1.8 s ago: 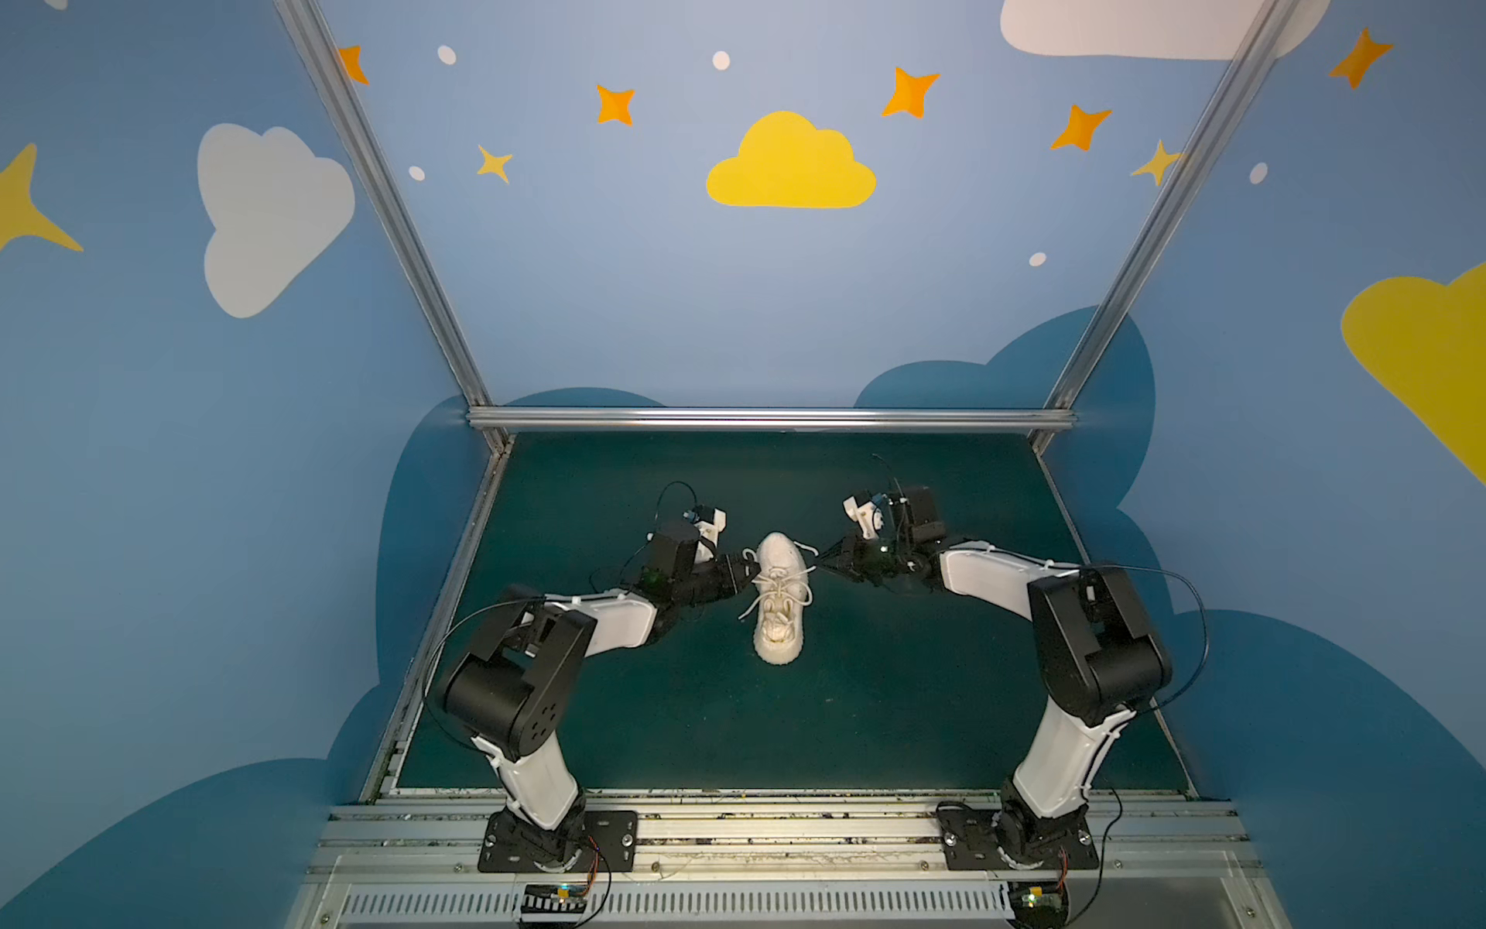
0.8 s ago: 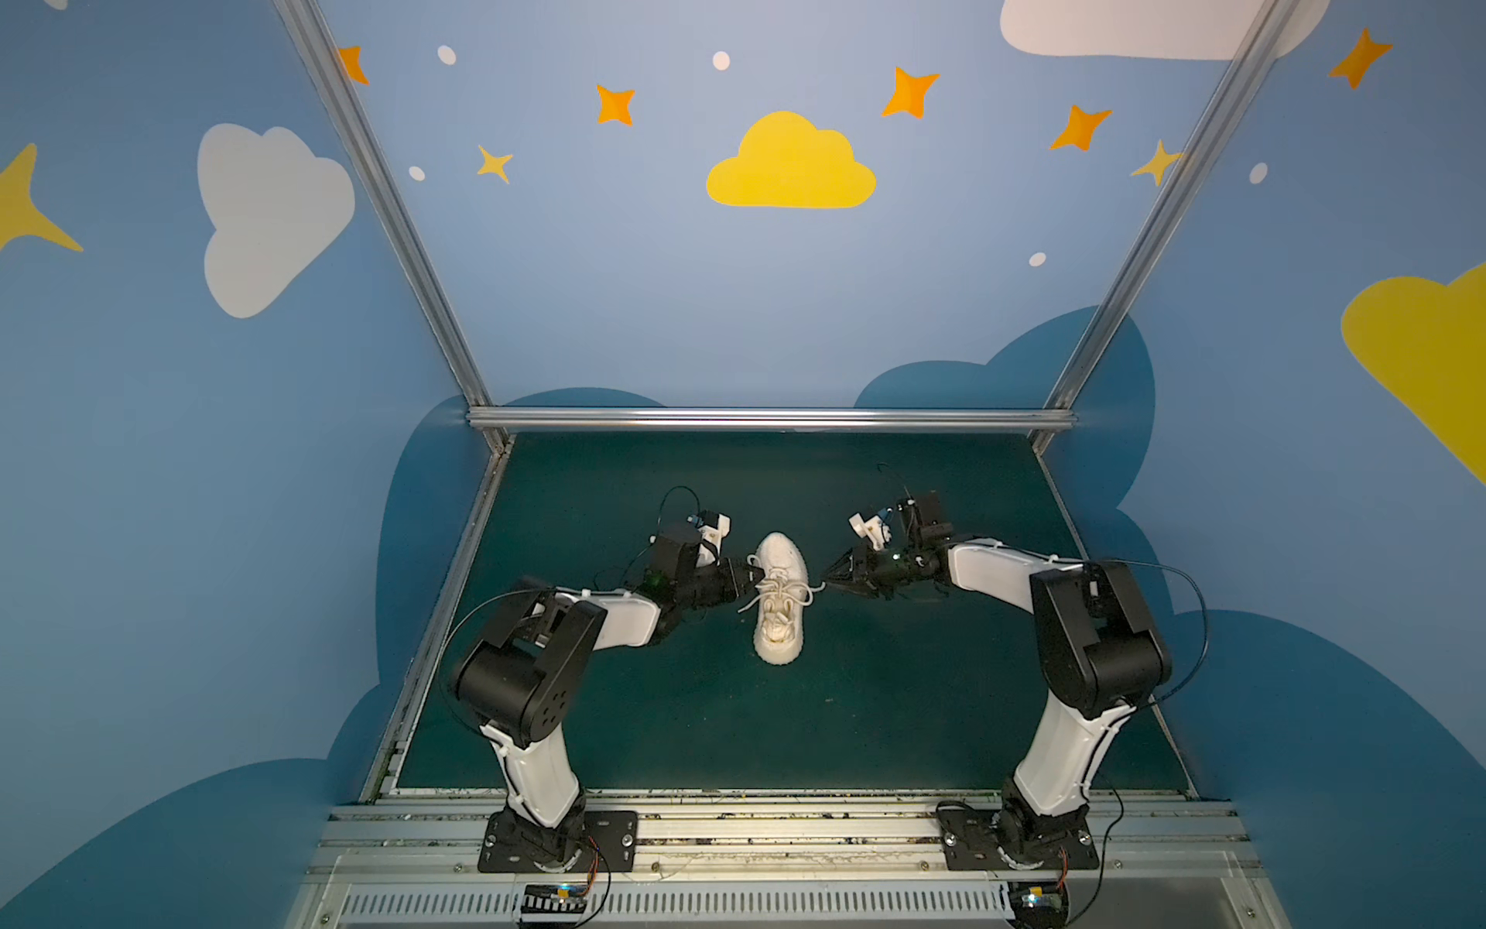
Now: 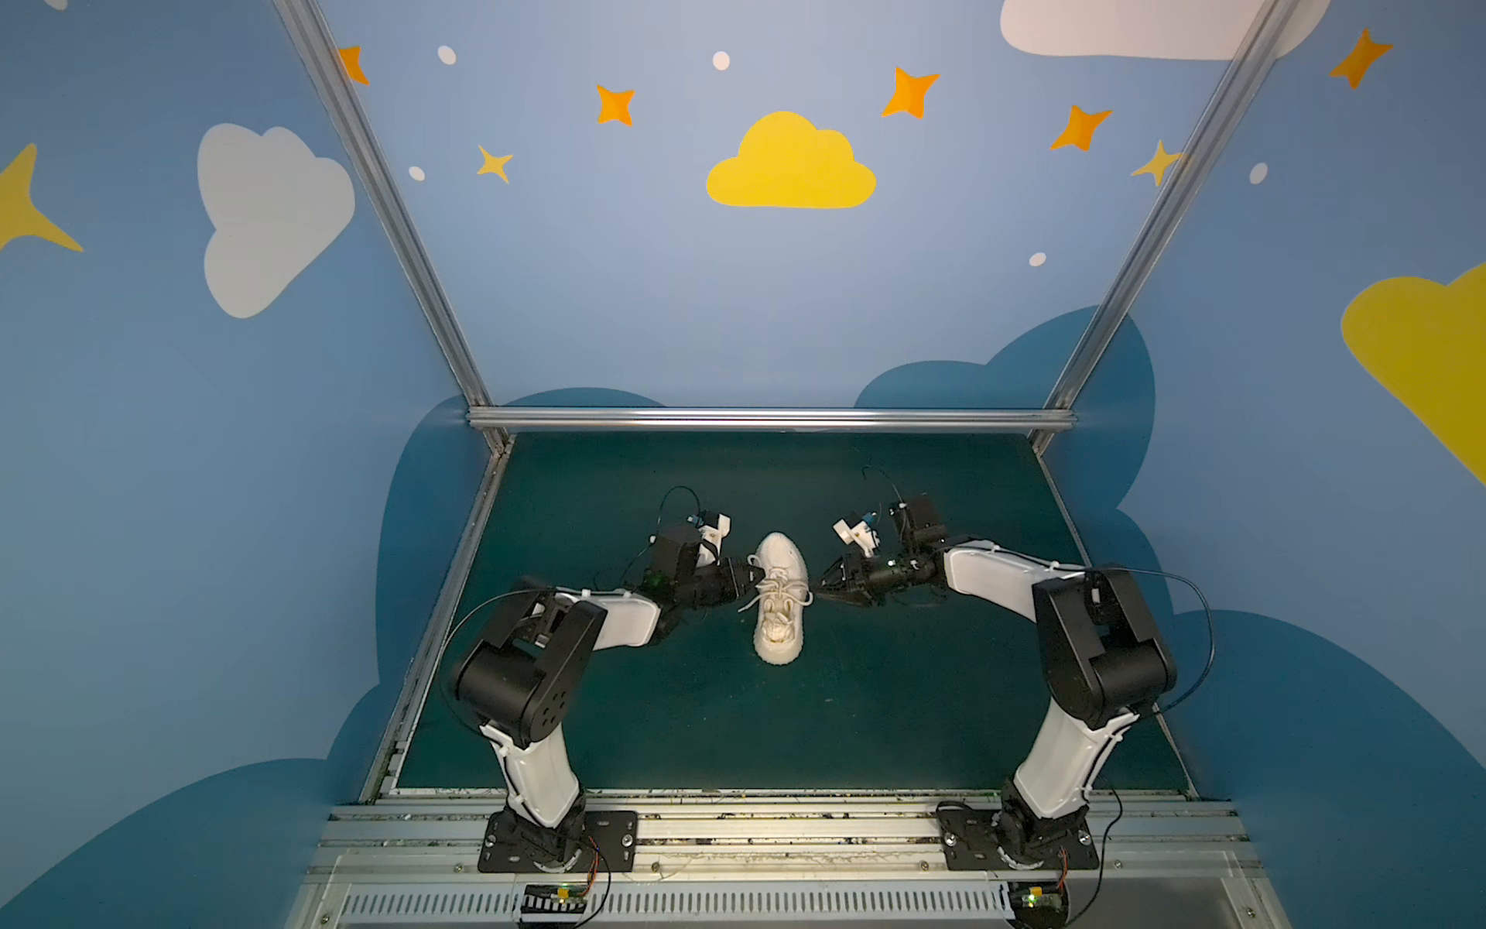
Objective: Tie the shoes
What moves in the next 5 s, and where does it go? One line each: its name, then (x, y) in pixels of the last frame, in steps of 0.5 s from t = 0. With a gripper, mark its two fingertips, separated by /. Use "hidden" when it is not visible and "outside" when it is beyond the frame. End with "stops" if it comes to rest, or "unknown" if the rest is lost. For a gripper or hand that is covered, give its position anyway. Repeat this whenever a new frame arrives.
right gripper: (815, 585)/(815, 592) (812, 580)/(815, 589) (804, 577)/(810, 587) (792, 575)/(800, 586) (786, 574)/(795, 586) (785, 576)/(792, 587) (783, 574)/(790, 586) (783, 577)/(786, 584) (799, 583)/(800, 589) (820, 589)/(820, 596) (829, 596)/(829, 603)

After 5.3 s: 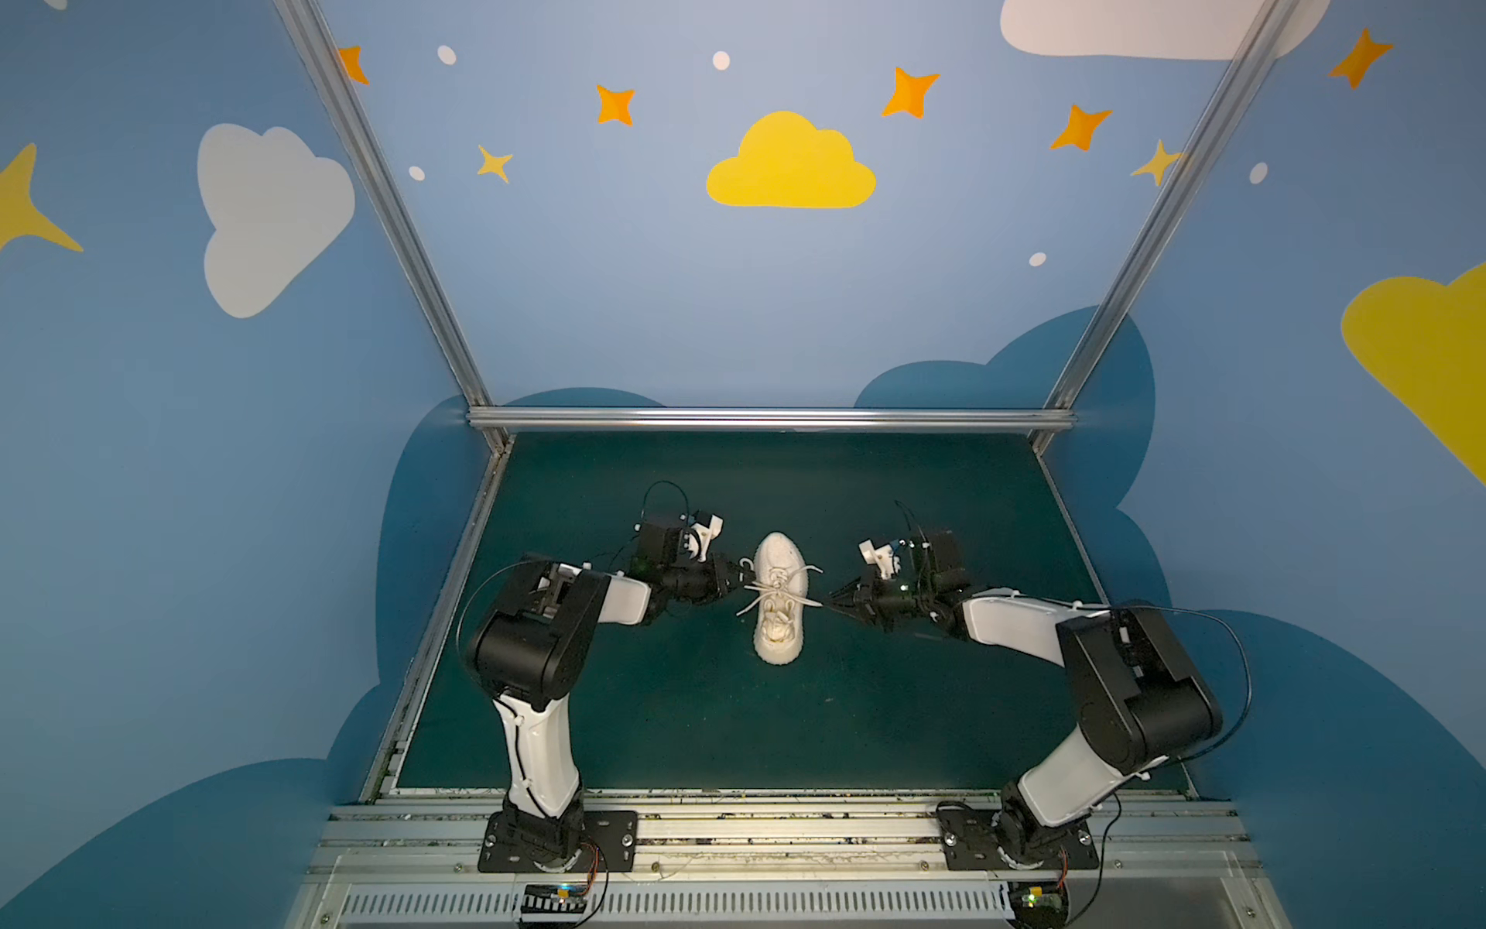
left gripper: (755, 574)/(755, 581) (755, 574)/(755, 581) (754, 573)/(755, 581) (745, 566)/(751, 578) (719, 549)/(737, 563) (725, 564)/(742, 578) (730, 581)/(740, 604) (734, 592)/(738, 620) (736, 578)/(741, 608) (683, 553)/(680, 590) (636, 578)/(638, 608)
right gripper: (831, 599)/(831, 606) (829, 604)/(829, 608) (827, 606)/(827, 611) (830, 602)/(832, 614) (834, 586)/(848, 616) (839, 580)/(861, 606) (837, 578)/(862, 604) (840, 574)/(868, 598) (878, 567)/(899, 583) (938, 571)/(943, 602) (956, 578)/(951, 610)

